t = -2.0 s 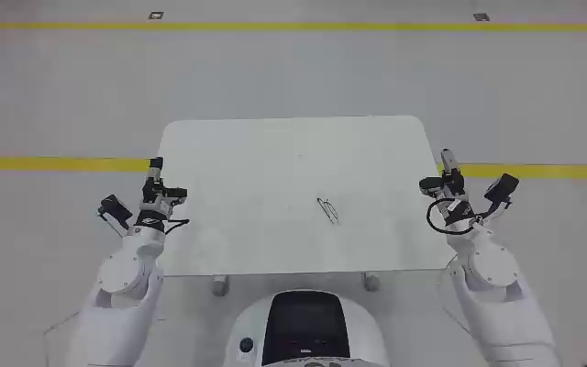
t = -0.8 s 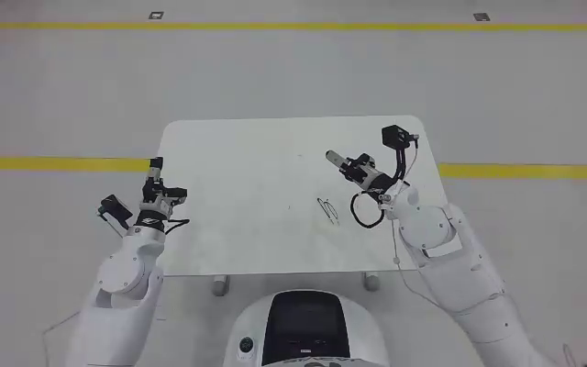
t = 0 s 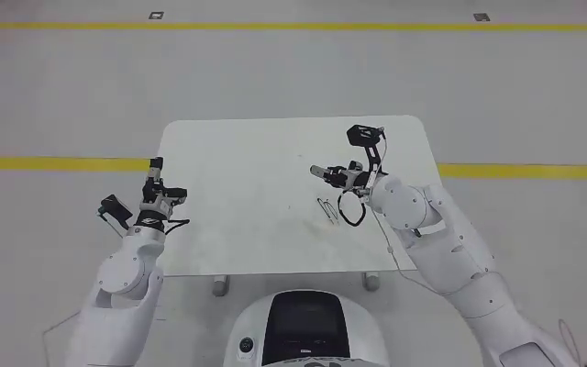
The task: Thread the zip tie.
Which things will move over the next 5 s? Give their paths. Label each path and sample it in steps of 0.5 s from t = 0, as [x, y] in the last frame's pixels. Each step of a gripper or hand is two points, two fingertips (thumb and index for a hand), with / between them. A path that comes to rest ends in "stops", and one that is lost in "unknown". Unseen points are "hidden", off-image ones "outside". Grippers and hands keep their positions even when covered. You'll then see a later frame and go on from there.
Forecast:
robot's right gripper: [309, 169]/[350, 171] [309, 169]/[350, 171] [307, 183]/[352, 176] [299, 194]/[344, 182] [295, 201]/[338, 184] [296, 202]/[339, 185] [297, 209]/[340, 193] [296, 211]/[339, 196] [296, 209]/[338, 194] [310, 204]/[340, 193] [319, 207]/[330, 203]

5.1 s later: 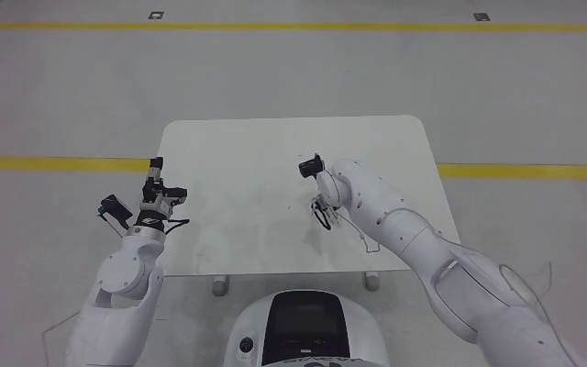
black zip tie: [326, 211] [326, 211] [326, 211] [326, 211] [326, 211] [326, 211] [324, 209] [320, 205] [321, 200] [314, 196] [299, 175]
robot's right gripper: [318, 207]/[331, 202] [320, 208]/[328, 206] [322, 209]/[325, 208] [321, 210]/[324, 209] [320, 209]/[324, 207] [321, 210]/[324, 209] [323, 207]/[323, 207] [320, 204]/[320, 203] [318, 199]/[319, 199] [309, 188]/[309, 188] [299, 175]/[300, 175]

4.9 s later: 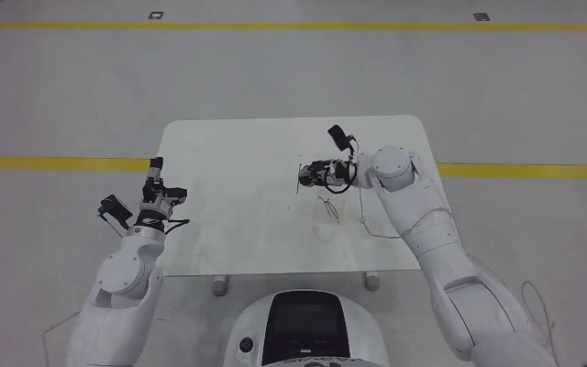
black zip tie: [299, 179] [299, 161] [299, 158] [291, 157] [286, 159] [284, 160] [284, 162] [284, 163] [280, 168] [275, 173] [271, 176]
robot's left gripper: [177, 190]/[155, 159] [177, 190]/[155, 159] [177, 190]/[155, 158] [193, 189]/[187, 165] [222, 200]/[222, 174] [244, 200]/[238, 171] [244, 200]/[238, 171] [244, 200]/[238, 171] [248, 198]/[242, 171] [248, 198]/[242, 171] [252, 196]/[247, 169]
robot's right gripper: [298, 174]/[298, 174] [300, 157]/[300, 157] [299, 154]/[300, 154] [295, 152]/[295, 153] [287, 155]/[288, 155] [285, 158]/[285, 158] [286, 157]/[286, 157] [287, 157]/[287, 158] [280, 167]/[280, 167] [280, 167]/[280, 167] [273, 173]/[273, 173]

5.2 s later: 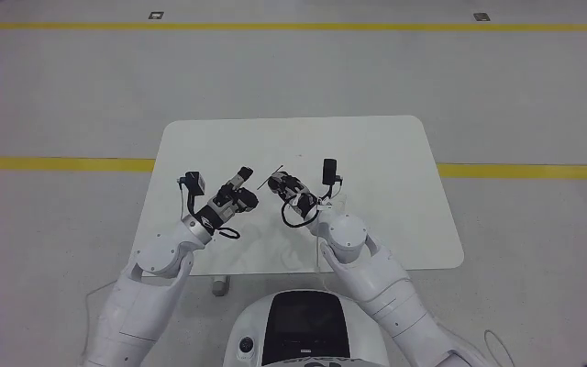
black zip tie: [270, 177] [267, 183] [267, 185] [268, 184] [269, 183] [268, 185] [266, 188] [264, 190] [256, 195] [249, 202] [247, 207]
robot's left gripper: [252, 196]/[247, 169] [253, 196]/[247, 171] [256, 196]/[251, 171] [256, 197]/[253, 174] [260, 186]/[260, 184] [262, 189]/[262, 185] [260, 188]/[260, 188] [259, 189]/[259, 189] [244, 201]/[244, 200] [238, 204]/[238, 204] [237, 207]/[237, 207]
robot's right gripper: [272, 173]/[273, 173] [270, 177]/[270, 177] [269, 181]/[269, 181] [271, 179]/[272, 179] [272, 179]/[272, 179] [271, 181]/[271, 182] [277, 175]/[279, 184] [281, 165]/[288, 197] [275, 167]/[282, 203] [281, 167]/[282, 204] [278, 164]/[277, 202]

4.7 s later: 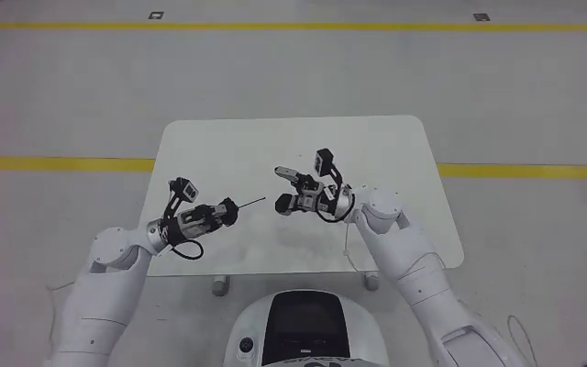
black zip tie: [247, 205] [247, 208] [249, 217] [249, 217] [249, 217] [249, 217] [249, 214] [250, 211] [250, 207] [246, 210] [240, 215]
robot's left gripper: [236, 206]/[236, 206] [237, 210]/[237, 210] [237, 218]/[237, 218] [237, 218]/[237, 218] [237, 218]/[237, 218] [237, 218]/[237, 218] [237, 218]/[237, 218] [239, 220]/[236, 216] [236, 230]/[223, 208] [240, 228]/[223, 205] [244, 228]/[228, 205]
robot's right gripper: [278, 166]/[277, 204] [278, 168]/[275, 206] [267, 183]/[267, 212] [263, 198]/[264, 215] [264, 205]/[265, 216] [263, 211]/[263, 215] [264, 211]/[264, 212] [266, 208]/[266, 209] [270, 202]/[270, 202] [260, 211]/[260, 211] [256, 211]/[256, 211]

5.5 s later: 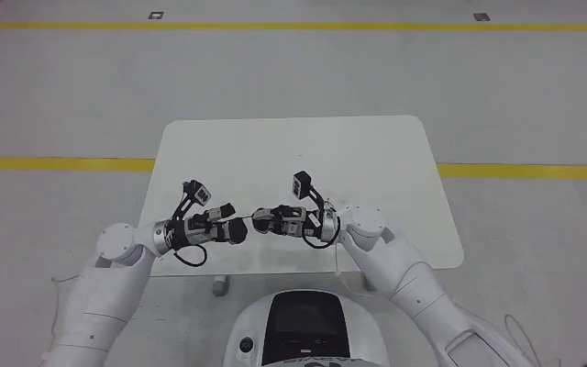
black zip tie: [235, 219] [234, 222] [233, 224] [232, 226] [232, 226] [229, 225] [225, 225] [220, 224] [216, 217] [212, 210] [209, 206]
robot's left gripper: [245, 230]/[230, 208] [249, 226]/[242, 214] [248, 225]/[246, 220] [248, 225]/[247, 223] [248, 226]/[248, 226] [247, 226]/[247, 225] [248, 224]/[248, 224] [235, 223]/[235, 223] [238, 223]/[238, 222] [230, 206]/[230, 206] [224, 203]/[224, 203]
robot's right gripper: [251, 215]/[251, 216] [251, 221]/[251, 222] [249, 223]/[249, 224] [248, 225]/[248, 225] [248, 226]/[249, 228] [266, 199]/[267, 231] [268, 197]/[268, 231] [279, 186]/[284, 214] [279, 184]/[286, 211] [280, 186]/[303, 204] [283, 185]/[317, 195]

